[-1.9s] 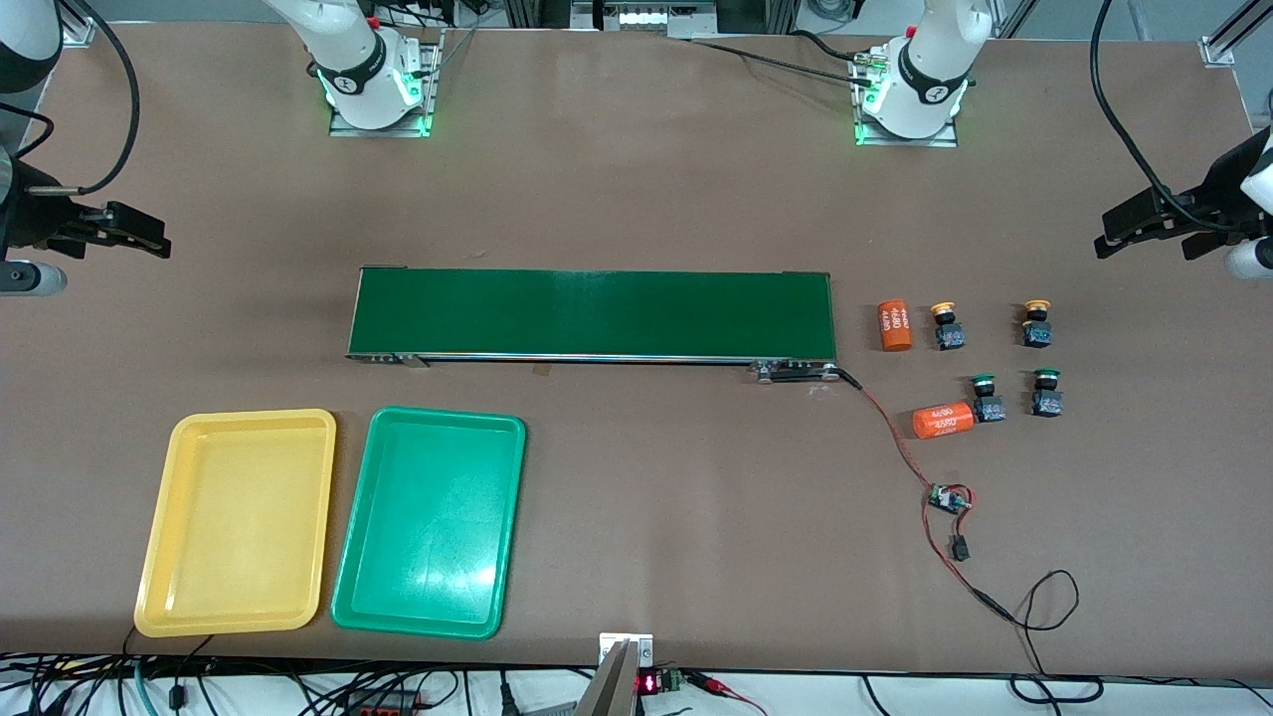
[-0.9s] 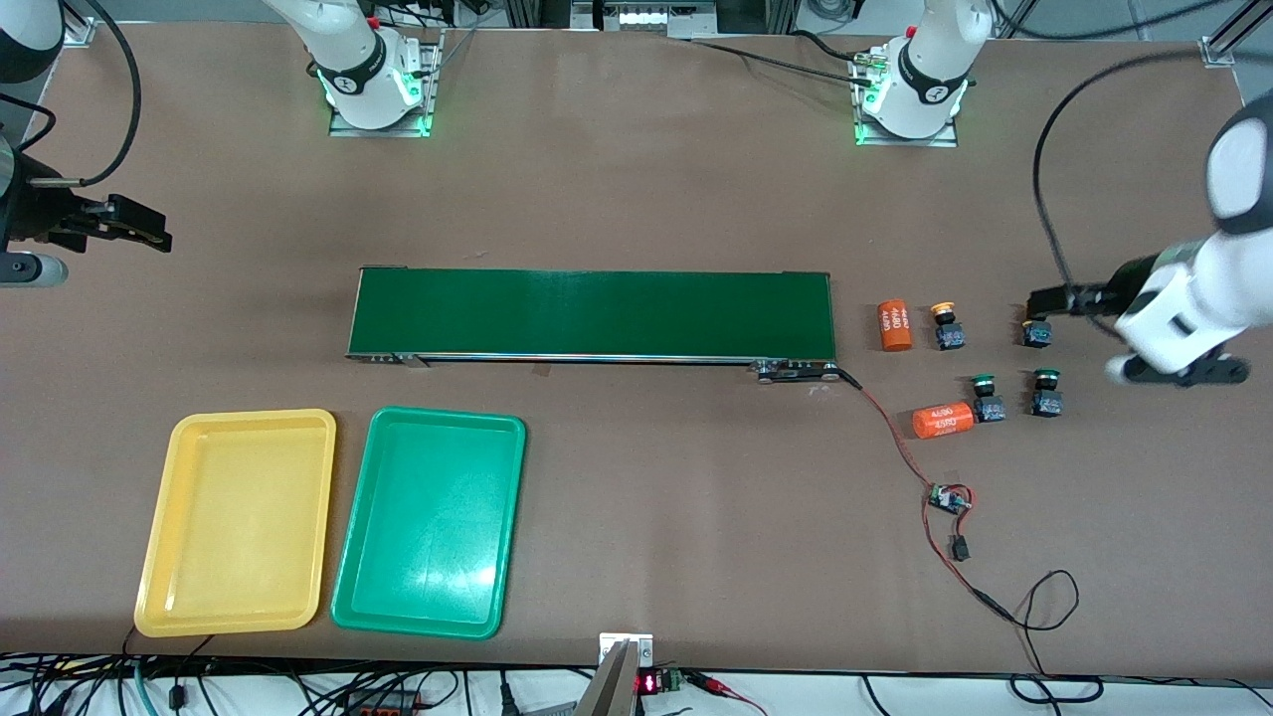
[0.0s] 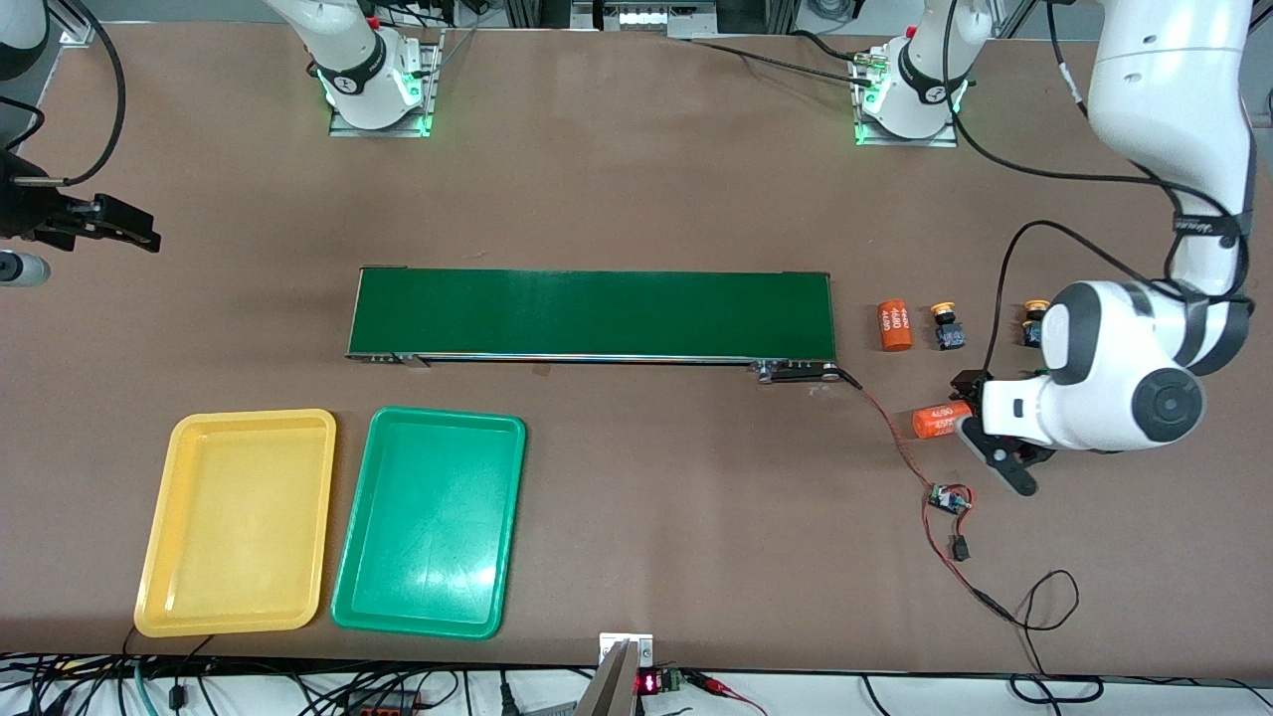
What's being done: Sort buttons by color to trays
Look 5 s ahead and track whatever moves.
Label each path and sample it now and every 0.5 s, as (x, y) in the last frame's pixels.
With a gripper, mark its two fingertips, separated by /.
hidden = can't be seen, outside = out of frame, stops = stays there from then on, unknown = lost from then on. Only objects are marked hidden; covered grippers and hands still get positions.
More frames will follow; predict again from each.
orange cylinder: (943, 420) (943, 420) (943, 420) (941, 421) (919, 398) (838, 320) (792, 293) (786, 307) (776, 318) (763, 319) (751, 313)
robot's left gripper: (954, 396)/(993, 439) (940, 394)/(962, 445) (930, 388)/(944, 439) (927, 410)/(932, 438) (913, 389)/(915, 418) (833, 305)/(828, 334) (793, 278)/(785, 304) (785, 295)/(776, 323) (847, 316)/(841, 369) (935, 332)/(956, 384) (956, 331)/(1000, 364)

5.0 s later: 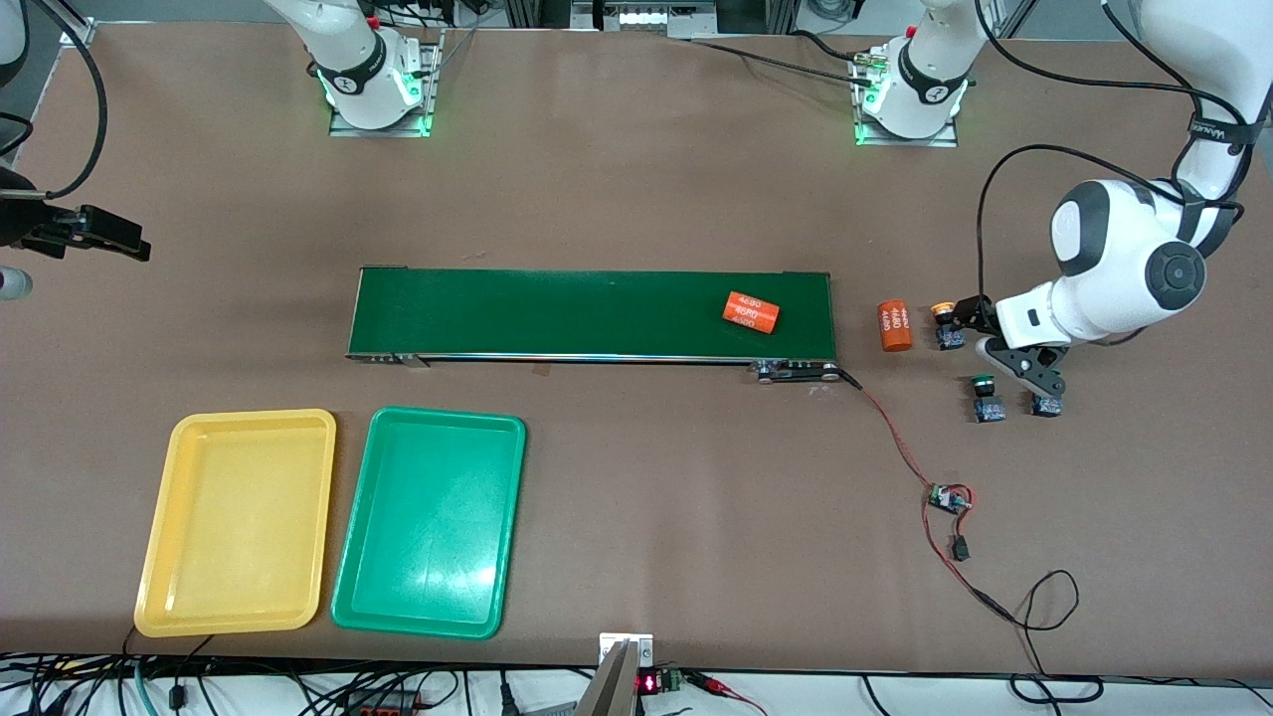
orange cylinder: (750, 312) (739, 311) (727, 310) (715, 310) (705, 310) (693, 310) (682, 310) (671, 310) (661, 308) (650, 308) (639, 308)
yellow-capped push button: (947, 324) (947, 324) (947, 324) (944, 325) (951, 328) (969, 332) hidden hidden (779, 306) (767, 306) (756, 306)
robot's left gripper: (954, 329)/(999, 358) (943, 320)/(992, 320) (931, 327)/(977, 322) (921, 330)/(961, 326) (936, 332)/(956, 331) (934, 329)/(958, 333) (805, 305)/(827, 312) (773, 305)/(802, 315) (874, 351)/(928, 357) (993, 392)/(1046, 386) (966, 402)/(1013, 396)

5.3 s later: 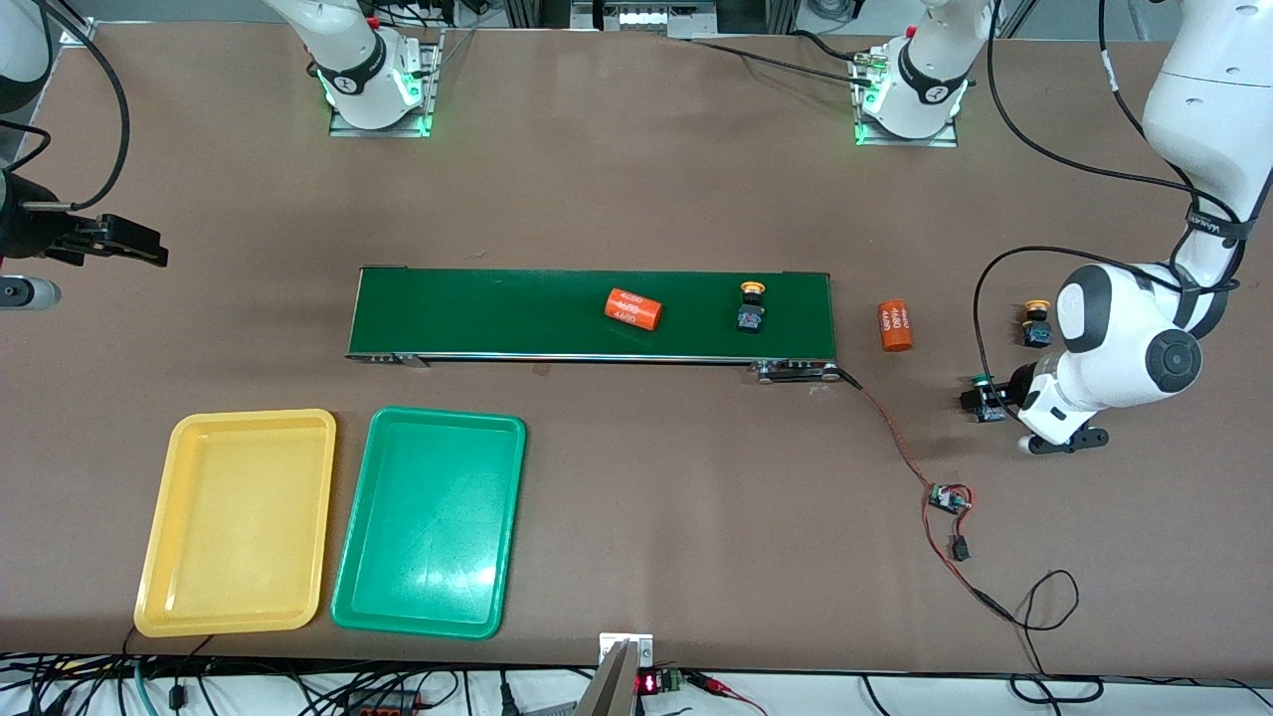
orange cylinder: (633, 308) (622, 308) (612, 308) (600, 308) (587, 308) (578, 308) (565, 308) (554, 308) (543, 307) (530, 306) (520, 306)
yellow-capped push button: (750, 306) (740, 306) (729, 306) (718, 306) (707, 306) (695, 304) (684, 304) (672, 304) (660, 304) (649, 304) (639, 304)
green-capped push button: (987, 398) hidden hidden hidden hidden (785, 320) (774, 323) (763, 324) (752, 324) (739, 324) (728, 324)
green-capped push button: hidden hidden (1046, 392) (1046, 392) (1046, 392) (1046, 392) (1046, 392) (1046, 392) (1046, 392) (1044, 392) (1007, 386)
robot's left gripper: (963, 402)/(1002, 397) (970, 404)/(991, 403) (881, 364)/(905, 373) (805, 310)/(826, 320) (787, 314)/(807, 325) (787, 316)/(834, 339) (958, 350)/(1011, 355) (1034, 379)/(1090, 383) (1016, 390)/(1067, 399) (1023, 394)/(1057, 404) (1033, 400)/(1055, 408)
robot's right gripper: (85, 258)/(162, 259) (85, 258)/(162, 259) (86, 258)/(163, 259) (87, 258)/(164, 258) (93, 257)/(169, 257) (118, 258)/(191, 256) (131, 253)/(202, 250) (186, 259)/(254, 258) (280, 247)/(343, 247) (396, 223)/(457, 228) (449, 237)/(506, 244)

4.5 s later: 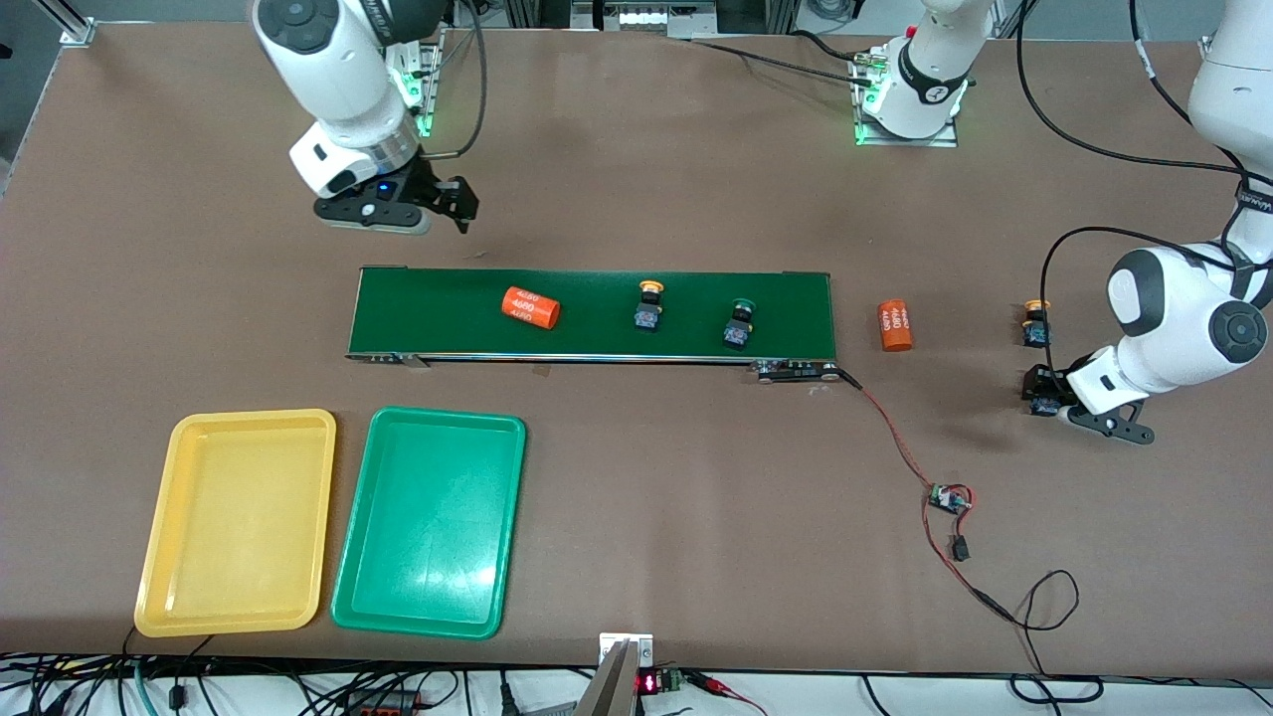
orange cylinder: (529, 306) (519, 306) (509, 306) (499, 306) (489, 306) (479, 306) (468, 306) (458, 304) (448, 304) (438, 304) (428, 304)
yellow-capped push button: (648, 304) (638, 304) (628, 304) (617, 304) (607, 304) (596, 304) (586, 304) (577, 304) (566, 304) hidden hidden
green-capped push button: (738, 324) (728, 324) (718, 324) (707, 324) (697, 324) (686, 324) (677, 324) (666, 322) (655, 322) (646, 322) (636, 322)
green-capped push button: (1044, 392) (1005, 385) (975, 380) hidden hidden hidden (781, 310) (772, 310) (759, 310) (749, 310) (740, 310)
robot's left gripper: (1024, 394)/(1056, 404) (1031, 399)/(1053, 407) (927, 371)/(950, 381) (827, 324)/(850, 332) (798, 309)/(820, 316) (775, 314)/(797, 320) (807, 327)/(857, 337) (983, 340)/(1032, 337) (1009, 316)/(1061, 318) stops
robot's right gripper: (399, 222)/(460, 228) (451, 239)/(508, 245) (468, 255)/(524, 260) (474, 254)/(530, 260) (504, 264)/(560, 270) (523, 279)/(577, 288) (531, 292)/(585, 301) (535, 295)/(588, 304) (533, 301)/(583, 309) (537, 312)/(563, 316) (498, 338)/(523, 342)

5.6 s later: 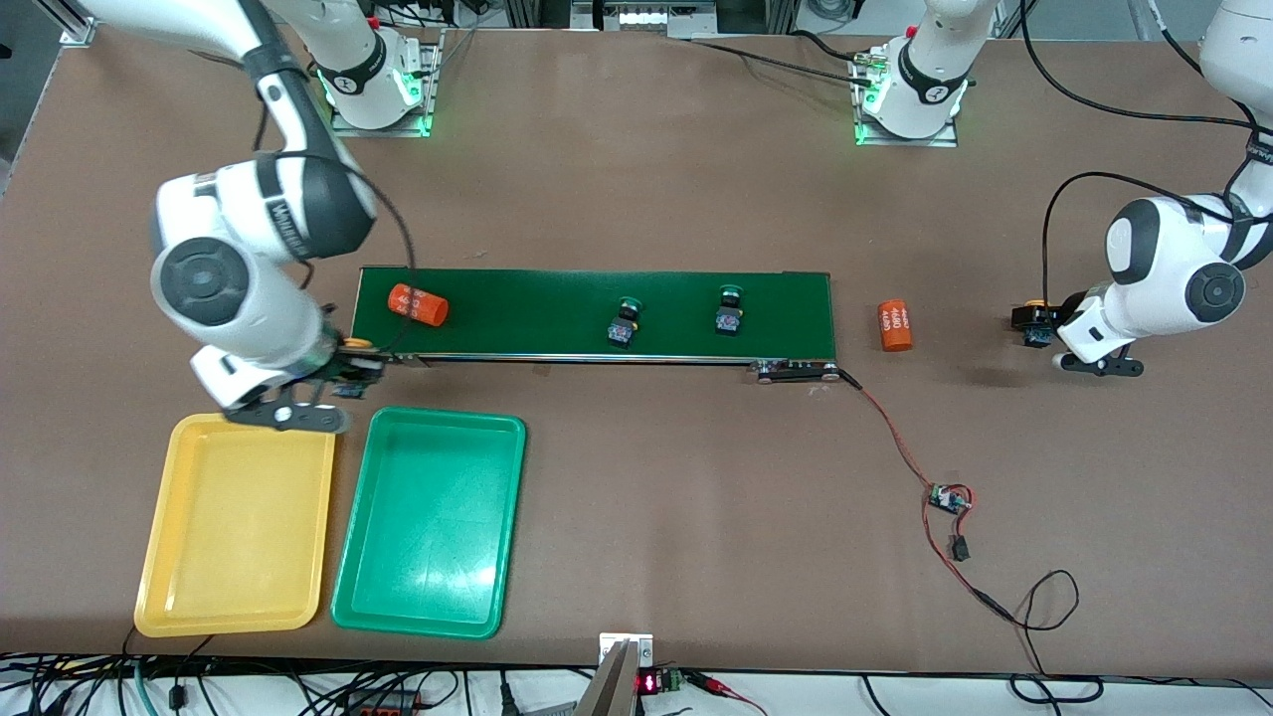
orange cylinder: (418, 304) (408, 304) (398, 304) (387, 304) (377, 303) (367, 302) (357, 303) (333, 308) (307, 295) (314, 281) (318, 273)
yellow-capped push button: (354, 370) (257, 405) (194, 440) (196, 462) (206, 465) stops
yellow-capped push button: (1036, 322) (1041, 339) (1044, 350) hidden hidden hidden hidden (784, 314) (776, 314) (766, 314) (756, 314)
green-capped push button: (625, 322) (614, 322) (603, 322) (593, 322) (583, 322) (572, 322) (562, 322) (551, 322) (542, 322) (532, 321) (521, 320)
green-capped push button: (730, 310) (719, 310) (709, 310) (699, 310) (688, 310) (677, 310) (668, 310) (657, 310) (647, 310) (637, 309) (627, 308)
robot's left gripper: (1015, 322)/(1063, 326) (1027, 329)/(1049, 331) (1009, 360)/(1033, 366) (871, 346)/(894, 354) (786, 308)/(808, 314) (783, 309)/(806, 313) (780, 309)/(803, 312) (776, 326)/(822, 331) (892, 346)/(946, 342) (911, 332)/(961, 327) (895, 321)/(944, 319)
robot's right gripper: (334, 377)/(362, 380) (209, 402)/(239, 401) (180, 455)/(207, 451) (179, 475)/(205, 471) (192, 477)/(220, 473) (170, 480)/(228, 471) (161, 480)/(221, 473) (177, 450)/(238, 449) (177, 429)/(241, 428) (195, 378)/(258, 379) (249, 308)/(310, 317)

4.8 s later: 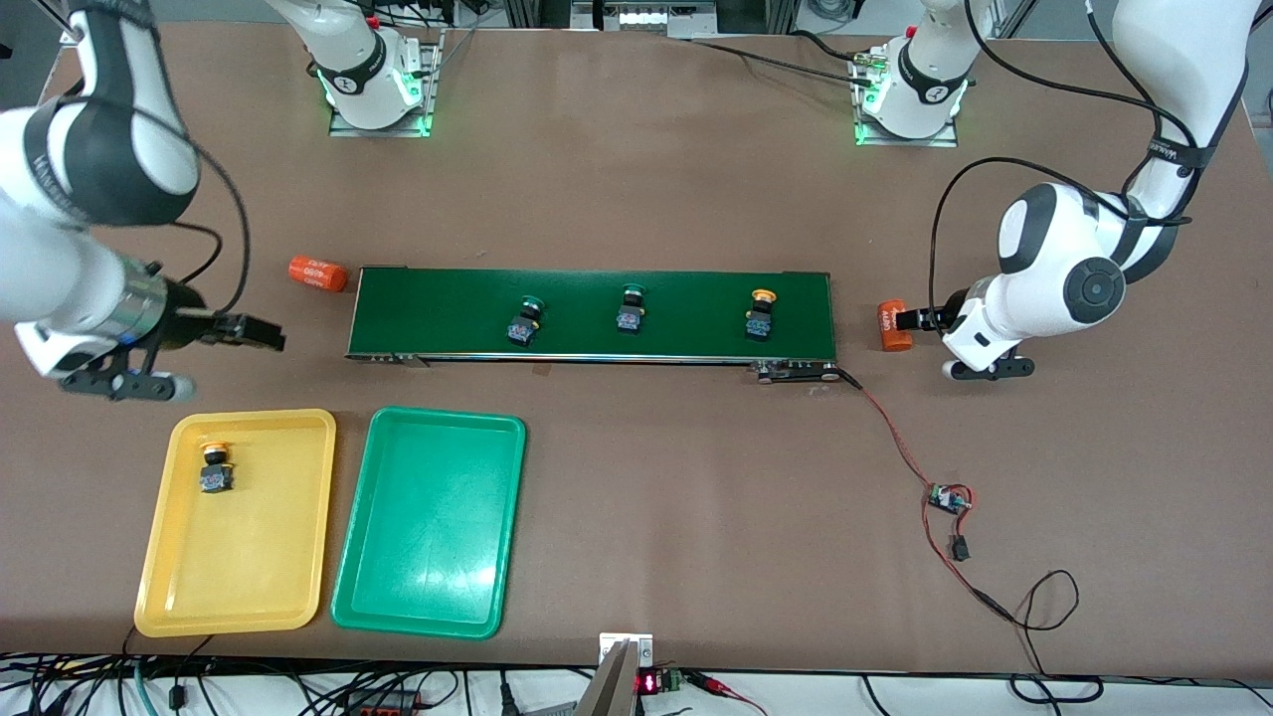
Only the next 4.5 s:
orange cylinder: (895, 324) (895, 324) (895, 324) (901, 327) (920, 345) (833, 324) (805, 317) (797, 316) (789, 314) (780, 314)
yellow-capped push button: (760, 314) (749, 314) (737, 314) (726, 314) (716, 312) (704, 312) (695, 312) (685, 312) (676, 312) (665, 312)
green-capped push button: (525, 320) (514, 320) (503, 320) (491, 320) (479, 320) (469, 320) (452, 330) (434, 343) (415, 356) (391, 398)
green-capped push button: (631, 308) (619, 308) (608, 308) (597, 308) (586, 308) (575, 308) (565, 308) (556, 308) (547, 308) (535, 308)
robot's left gripper: (900, 324)/(950, 321) (888, 321)/(935, 319) (878, 320)/(924, 318) (885, 319)/(908, 318) (907, 336)/(932, 339) (841, 310)/(864, 327) (790, 284)/(798, 310) (809, 301)/(809, 327) (806, 296)/(805, 331) (843, 316)/(851, 370)
robot's right gripper: (218, 336)/(280, 343) (311, 279)/(370, 292) (406, 269)/(462, 277) (415, 281)/(469, 288) (427, 306)/(480, 308) (430, 308)/(482, 310) (441, 316)/(488, 318) (454, 321)/(472, 322) (418, 340)/(437, 341) (379, 388)/(400, 388)

